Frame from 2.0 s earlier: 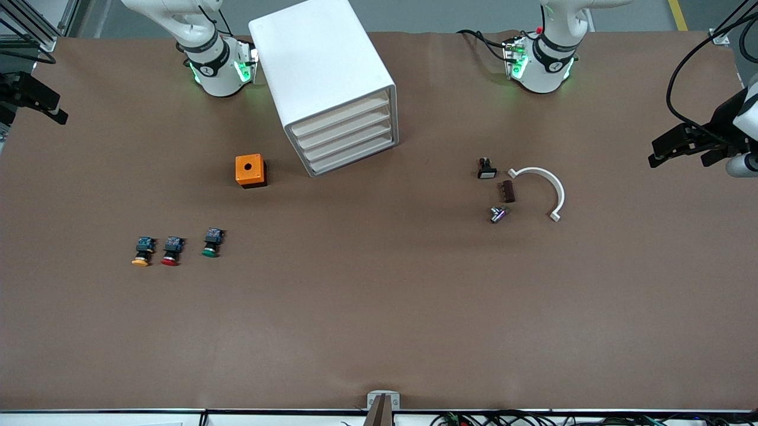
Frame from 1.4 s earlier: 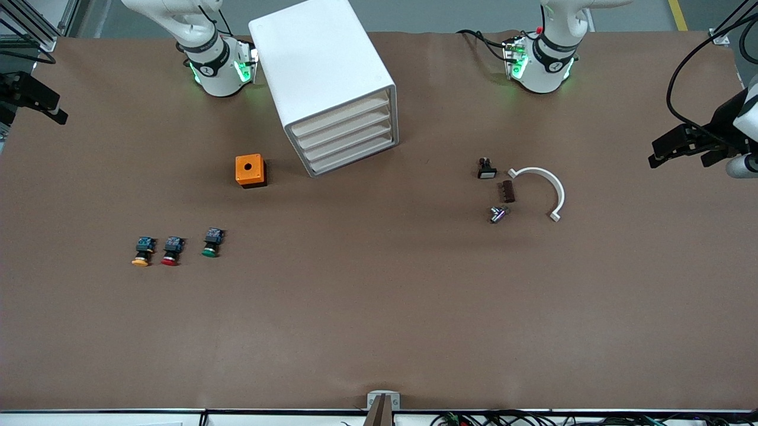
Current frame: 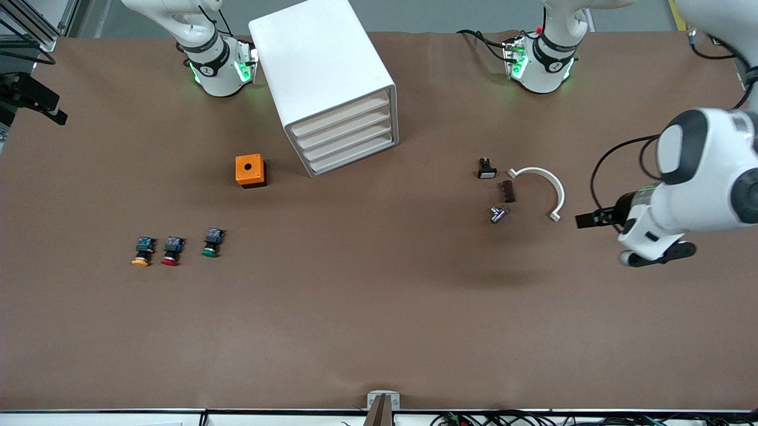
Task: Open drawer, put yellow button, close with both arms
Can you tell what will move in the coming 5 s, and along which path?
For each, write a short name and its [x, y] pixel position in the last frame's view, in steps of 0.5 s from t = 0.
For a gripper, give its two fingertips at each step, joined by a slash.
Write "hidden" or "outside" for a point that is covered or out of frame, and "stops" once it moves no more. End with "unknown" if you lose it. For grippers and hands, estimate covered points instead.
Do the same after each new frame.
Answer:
robot's left gripper: [580, 218]/[617, 210] [539, 220]/[571, 201] [500, 210]/[521, 179] [461, 201]/[471, 167] [429, 173]/[433, 143] [413, 155]/[415, 130] [397, 140]/[398, 117] [386, 124]/[387, 111] [379, 114]/[379, 102] [370, 103]/[370, 90] [366, 103]/[367, 95]

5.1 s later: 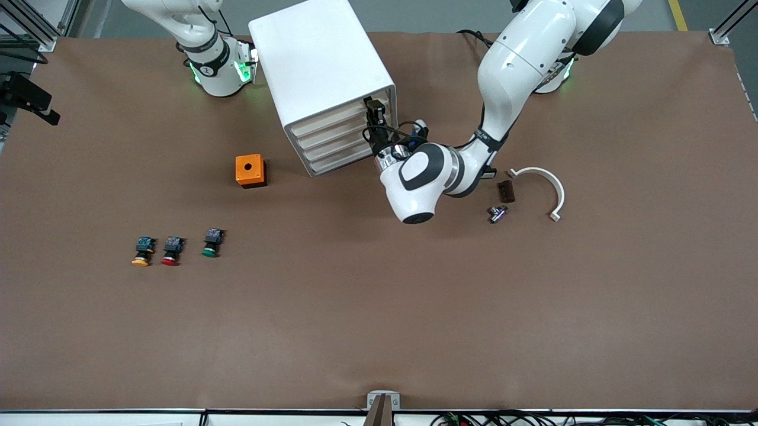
white drawer: [322, 64] [324, 67] [333, 91] [345, 119] [353, 136] stops
yellow push button: [143, 251] [143, 251] [143, 251] [143, 251] [143, 251] [142, 250] [137, 245] [131, 240] [135, 230] [187, 195] [245, 161]
robot's left gripper: [365, 100]/[365, 95] [364, 99]/[364, 96] [372, 120]/[372, 116] [387, 146]/[387, 142] [398, 161]/[398, 157] [399, 171]/[400, 153] [408, 192]/[416, 163] [425, 210]/[442, 178] [464, 245]/[485, 216] [463, 264]/[485, 240] [470, 273]/[491, 249]
robot's right gripper: [6, 121]/[56, 121] [41, 165]/[85, 167] [53, 191]/[94, 193] [99, 224]/[133, 226] [120, 242]/[151, 244] [124, 245]/[155, 248] [137, 241]/[156, 243] [137, 237]/[151, 238] [129, 213]/[144, 215] [185, 178]/[201, 183] [261, 134]/[275, 142]

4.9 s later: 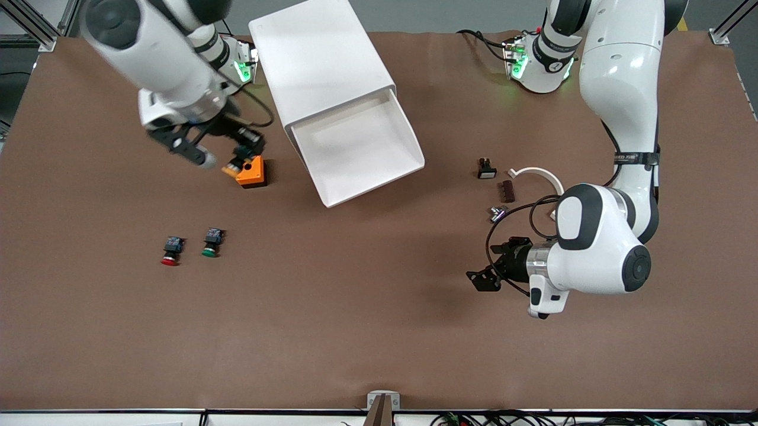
white drawer: [353, 138] [353, 138] [353, 138] [353, 138] [353, 138] [353, 138] [353, 138] [353, 138] [352, 136] [345, 120] [338, 104]
yellow push button: [237, 162] [285, 154] [333, 145] [360, 145] [365, 148] [365, 148] [365, 148] [365, 148] [363, 146] [355, 132] [347, 118]
robot's left gripper: [470, 273]/[491, 248] [470, 274]/[492, 249] [469, 273]/[491, 249] [462, 272]/[486, 250] [446, 259]/[474, 240] [427, 241]/[456, 224] [403, 220]/[432, 202] [389, 208]/[417, 189] [374, 194]/[404, 177] [357, 176]/[388, 162] [347, 164]/[379, 151]
robot's right gripper: [247, 141]/[261, 149] [314, 111]/[327, 120] [350, 125]/[364, 132] [368, 130]/[381, 138] [366, 133]/[383, 144] [342, 132]/[375, 149] [278, 150]/[318, 162] [139, 174]/[183, 176] [52, 161]/[97, 164] [41, 159]/[88, 158] [15, 157]/[66, 156]

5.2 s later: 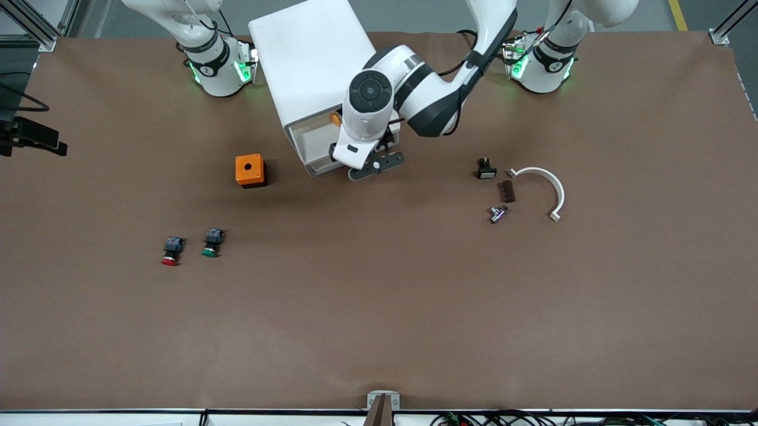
white drawer: [335, 98] [323, 67] stops
robot's left gripper: [342, 157]/[373, 145] [331, 138]/[363, 129] [328, 131]/[360, 122] [328, 130]/[360, 122] [337, 149]/[369, 138] [392, 203]/[421, 183] [460, 227]/[483, 199] [508, 238]/[530, 208] [538, 218]/[572, 208] [591, 208]/[631, 202] [608, 200]/[649, 195]
robot's right gripper: [12, 151]/[63, 150] [13, 142]/[64, 141] [26, 125]/[75, 125] [25, 129]/[74, 128] [23, 132]/[71, 132] [23, 135]/[70, 134] stops

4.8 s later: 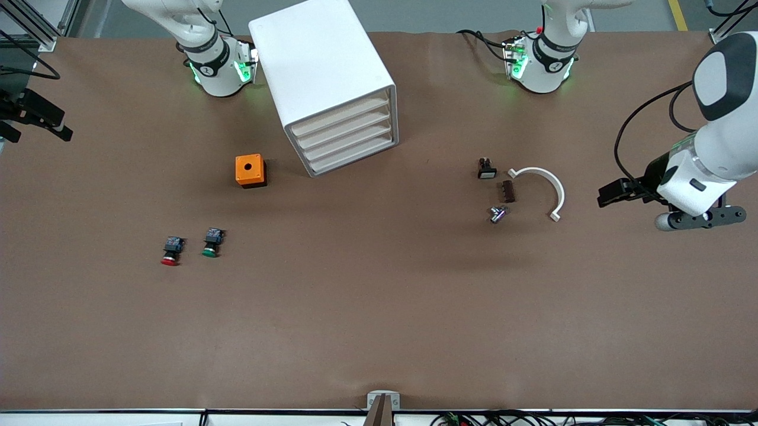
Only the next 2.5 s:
robot's left gripper: [601, 202]/[641, 197] [621, 194]/[662, 189] [630, 178]/[674, 174] [648, 158]/[695, 154] stops

